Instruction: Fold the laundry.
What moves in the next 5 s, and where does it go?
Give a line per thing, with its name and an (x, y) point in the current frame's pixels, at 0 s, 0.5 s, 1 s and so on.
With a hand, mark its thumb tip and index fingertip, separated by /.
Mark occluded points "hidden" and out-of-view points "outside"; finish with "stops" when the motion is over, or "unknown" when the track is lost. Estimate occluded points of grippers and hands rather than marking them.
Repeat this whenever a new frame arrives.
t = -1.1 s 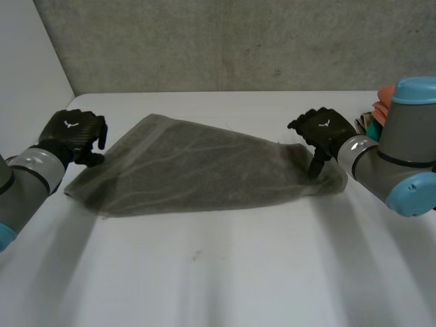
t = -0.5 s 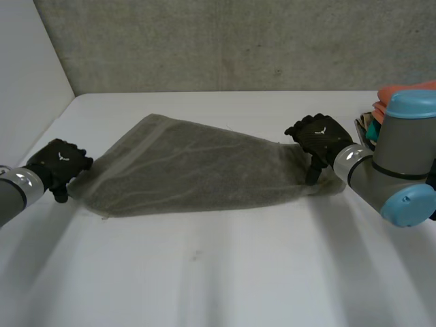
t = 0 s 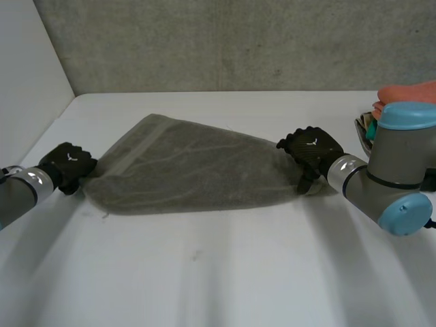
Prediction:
gray towel: (199, 169) (204, 166) (209, 155) (202, 162) (194, 168) (194, 160) (194, 171) (211, 193) (227, 139) (211, 24) (223, 141)
left robot hand: (77, 185)/(88, 177) (89, 145)/(92, 138) (76, 86)/(76, 75) (92, 64)/(92, 51) (113, 68)/(115, 54) (113, 65)/(115, 49) (102, 97)/(104, 84) (86, 159)/(91, 150) (95, 84)/(99, 72) (46, 16)/(49, 8) (91, 136)/(93, 127)
right robot hand: (301, 191)/(278, 146) (296, 200)/(283, 188) (318, 114)/(310, 100) (323, 108)/(313, 78) (309, 175)/(294, 133) (285, 200)/(273, 166) (298, 185)/(286, 160) (366, 184)/(348, 167) (347, 72)/(336, 58) (346, 30)/(339, 16) (324, 171)/(319, 156)

